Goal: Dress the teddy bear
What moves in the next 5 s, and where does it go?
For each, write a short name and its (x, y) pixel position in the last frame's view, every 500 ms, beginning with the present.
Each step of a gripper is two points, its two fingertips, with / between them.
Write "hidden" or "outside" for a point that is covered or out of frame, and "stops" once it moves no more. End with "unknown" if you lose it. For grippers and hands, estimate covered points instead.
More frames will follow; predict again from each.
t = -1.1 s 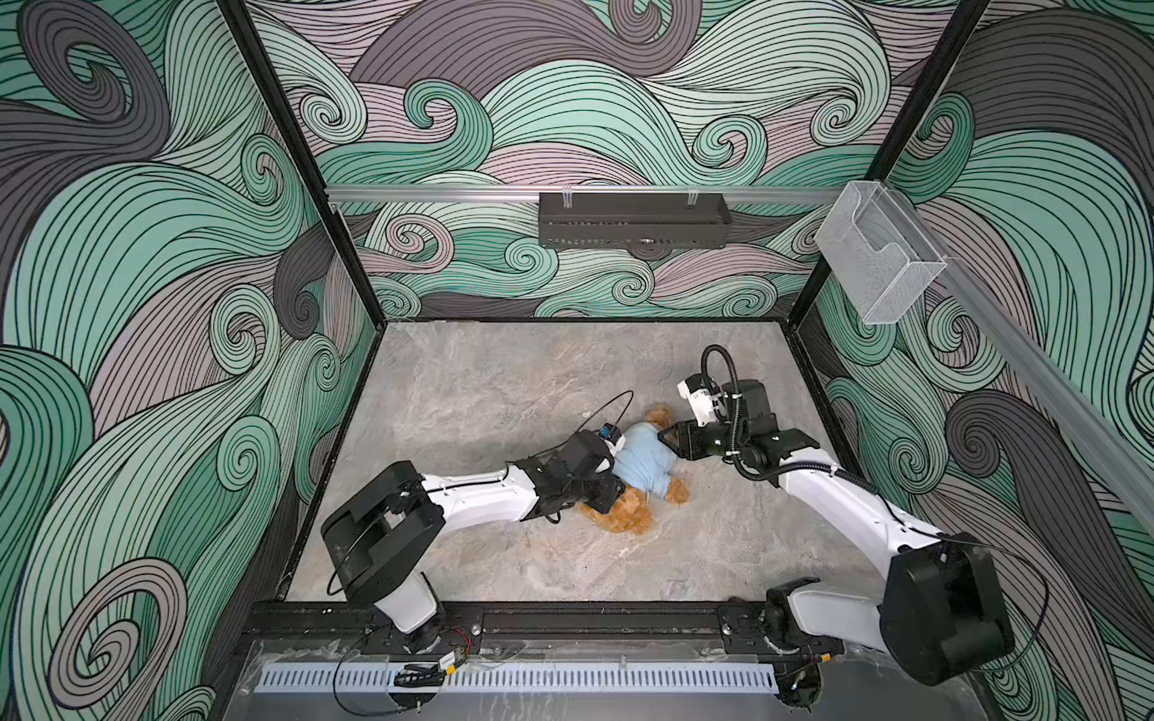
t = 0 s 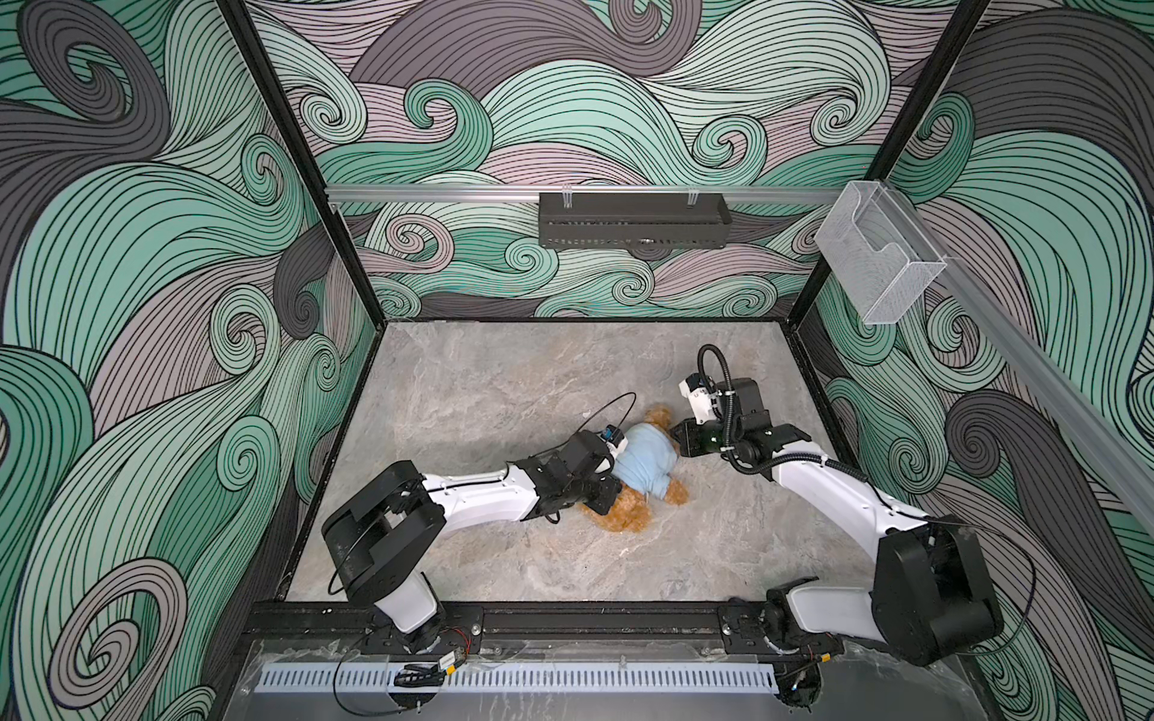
brown teddy bear: (640, 472) (640, 472) (640, 473) (639, 474) (633, 475) (622, 475) (589, 447) (566, 437) (573, 451) (587, 444) (602, 434)
light blue shirt: (644, 460) (644, 461) (644, 462) (644, 463) (638, 464) (625, 465) (594, 430) (579, 415) (588, 438) (593, 444) (602, 429)
robot's left gripper: (613, 485)/(618, 488) (614, 486)/(617, 488) (614, 486)/(617, 488) (613, 486)/(616, 488) (605, 489)/(607, 491) (589, 488)/(592, 490) (570, 460)/(572, 461) (549, 441)/(552, 442) (548, 435)/(569, 434) (466, 369)/(506, 367) (492, 424)/(524, 414)
robot's right gripper: (671, 433)/(672, 432) (658, 435)/(670, 432) (664, 438)/(664, 438) (672, 440)/(672, 439) (675, 440)/(676, 440) (674, 443)/(680, 443) (646, 426)/(668, 410) (599, 470)/(614, 427) (595, 452)/(597, 447) (604, 432)/(605, 431) (618, 432)/(628, 435)

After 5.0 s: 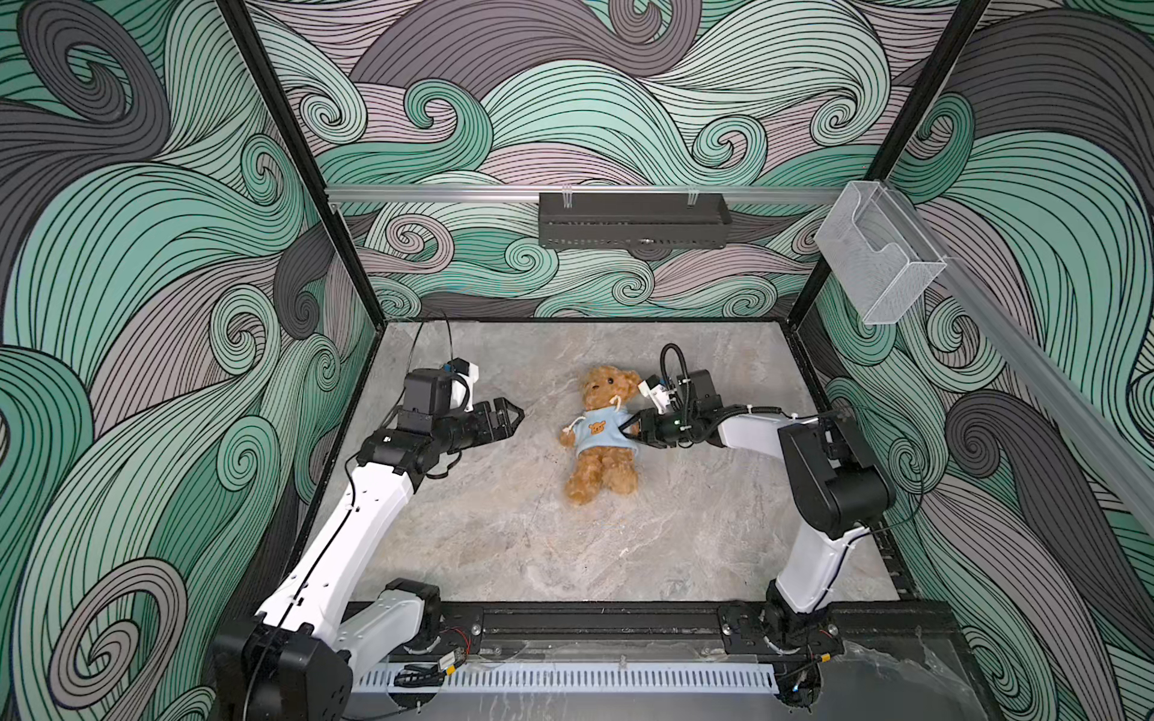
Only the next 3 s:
brown teddy bear: (602, 434) (614, 429) (625, 425) stops
robot's left gripper: (492, 424)/(524, 414) (533, 447)/(566, 442) (448, 421)/(496, 413) (407, 421)/(453, 411) (420, 426)/(462, 420) stops
robot's right gripper: (618, 431)/(628, 435) (655, 404)/(680, 409) (710, 400)/(756, 401) (725, 414)/(771, 418) (718, 410)/(763, 412) stops

